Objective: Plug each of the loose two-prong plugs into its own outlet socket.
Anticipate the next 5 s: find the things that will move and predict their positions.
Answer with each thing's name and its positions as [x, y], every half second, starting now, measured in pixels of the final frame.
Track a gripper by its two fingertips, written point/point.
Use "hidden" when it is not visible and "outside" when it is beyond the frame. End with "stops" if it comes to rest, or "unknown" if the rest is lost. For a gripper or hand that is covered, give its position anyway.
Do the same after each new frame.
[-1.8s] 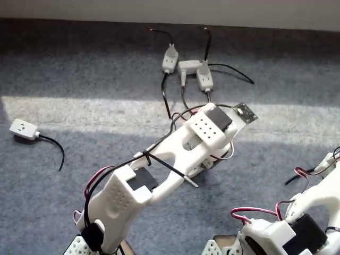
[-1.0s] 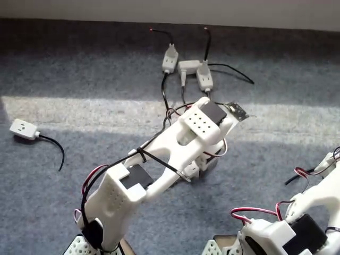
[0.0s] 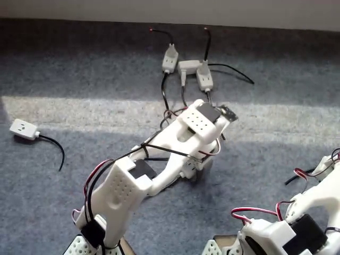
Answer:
white socket with angled plug inserted: [186, 166] [193, 143] [201, 118] [212, 85] [227, 85] [235, 94] stops
left gripper: [194, 181]/[182, 165] [202, 154]/[189, 141] [205, 121]/[188, 113] [185, 60]/[156, 64] [148, 27]/[108, 39] [63, 42]/[33, 56] [19, 89]/[3, 99] [36, 105]/[10, 114] [51, 116]/[16, 128] [53, 110]/[17, 137] [38, 122]/[17, 140]

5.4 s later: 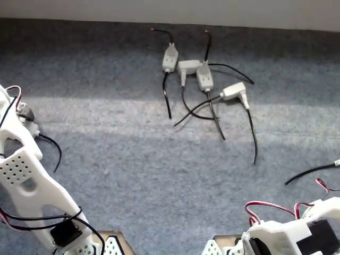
empty white socket with black cord: [29, 129] [34, 128] [68, 119] [136, 147] [159, 174] [162, 177] [167, 185] stops
left gripper: [33, 119]/[19, 136] [40, 121]/[24, 136] [78, 117]/[59, 124] [149, 150]/[129, 145] [170, 176]/[152, 168] [178, 181]/[158, 170] [198, 188]/[176, 168] [158, 142]/[133, 130] [133, 121]/[108, 120] [117, 116]/[94, 121] [109, 111]/[87, 120]
right gripper: outside outside outside outside outside outside outside [296, 174]/[312, 180] [245, 182]/[264, 180] [194, 198]/[209, 185] [177, 205]/[185, 186]

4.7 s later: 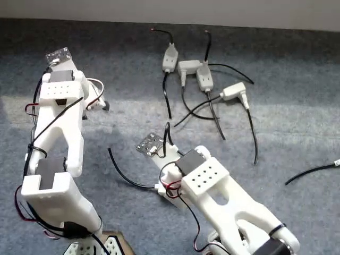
empty white socket with black cord: [168, 186] [166, 186] [164, 180] [165, 182] [165, 183] [160, 181] [157, 182] [162, 177] [164, 176] [165, 179] [151, 182]
left gripper: [108, 110]/[86, 119] [109, 111]/[88, 120] [105, 111]/[85, 120] [104, 110]/[84, 120] [104, 110]/[84, 120] [104, 110]/[84, 120] [103, 110]/[83, 120] [100, 109]/[80, 120] stops
right gripper: [181, 207]/[191, 189] [174, 203]/[180, 183] [162, 183]/[172, 170] [164, 177]/[175, 164] [173, 187]/[181, 172] [165, 186]/[173, 171] [149, 186]/[163, 174] [154, 184]/[168, 171] [160, 185]/[172, 170] [166, 190]/[175, 173] [153, 193]/[157, 174]

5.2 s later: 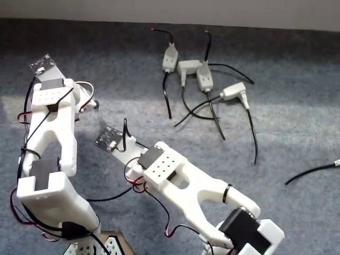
empty white socket with black cord: [142, 177] [137, 155] [134, 147] [134, 147] [134, 147] [133, 144] [133, 141] [136, 146] [137, 152] stops
left gripper: [98, 108]/[79, 120] [98, 108]/[79, 120] [94, 108]/[75, 121] [91, 108]/[73, 121] [91, 108]/[73, 121] [101, 115]/[82, 126] [124, 129]/[102, 137] [137, 140]/[114, 146] [138, 147]/[114, 150] [137, 148]/[113, 151] [134, 147]/[110, 151]
right gripper: [147, 187]/[149, 168] [143, 169]/[147, 151] [157, 139]/[166, 125] [152, 149]/[162, 134] [146, 167]/[153, 149] [148, 162]/[155, 145] [155, 149]/[165, 138] [171, 141]/[184, 137] [170, 144]/[182, 139] [160, 157]/[171, 151] [154, 160]/[166, 155]

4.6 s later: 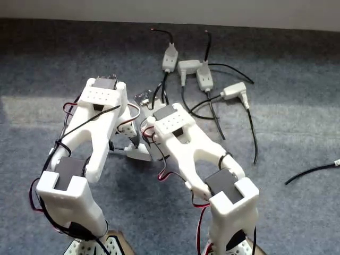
empty white socket with black cord: [137, 152] [137, 152] [137, 152] [134, 151] [136, 146] [137, 144] [136, 146] [136, 152] [134, 159] [131, 161] [129, 160]
left gripper: [137, 148]/[113, 151] [132, 146]/[108, 150] [109, 127]/[86, 136] [87, 133]/[65, 143] [94, 150]/[72, 160] [111, 164]/[87, 169] [107, 164]/[84, 168] [100, 168]/[76, 172] stops
right gripper: [156, 161]/[167, 156] [153, 159]/[165, 155] [158, 148]/[169, 144] [140, 168]/[151, 163] [147, 162]/[158, 158] [151, 157]/[163, 153] [160, 137]/[172, 134] [141, 147]/[152, 143] [137, 150]/[149, 145] [133, 164]/[143, 159] [128, 180]/[138, 175]

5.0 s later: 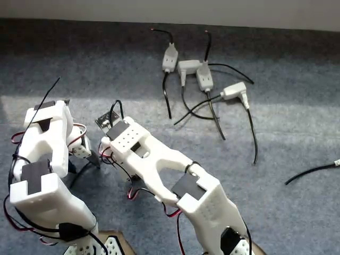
left gripper: [99, 168]/[75, 173] [90, 165]/[66, 173] [89, 162]/[66, 170] [89, 148]/[64, 154] [86, 159]/[61, 162] [84, 171]/[62, 172] [71, 157]/[52, 160] [19, 138]/[9, 146] [23, 135]/[3, 145] [49, 135]/[22, 145] [104, 131]/[79, 129]
right gripper: [127, 181]/[138, 176] [130, 165]/[142, 160] [126, 163]/[138, 158] [123, 166]/[135, 160] [125, 162]/[137, 157] [126, 159]/[138, 155] [126, 159]/[138, 155] [126, 159]/[138, 155] [137, 141]/[148, 138] [245, 85]/[261, 85] outside

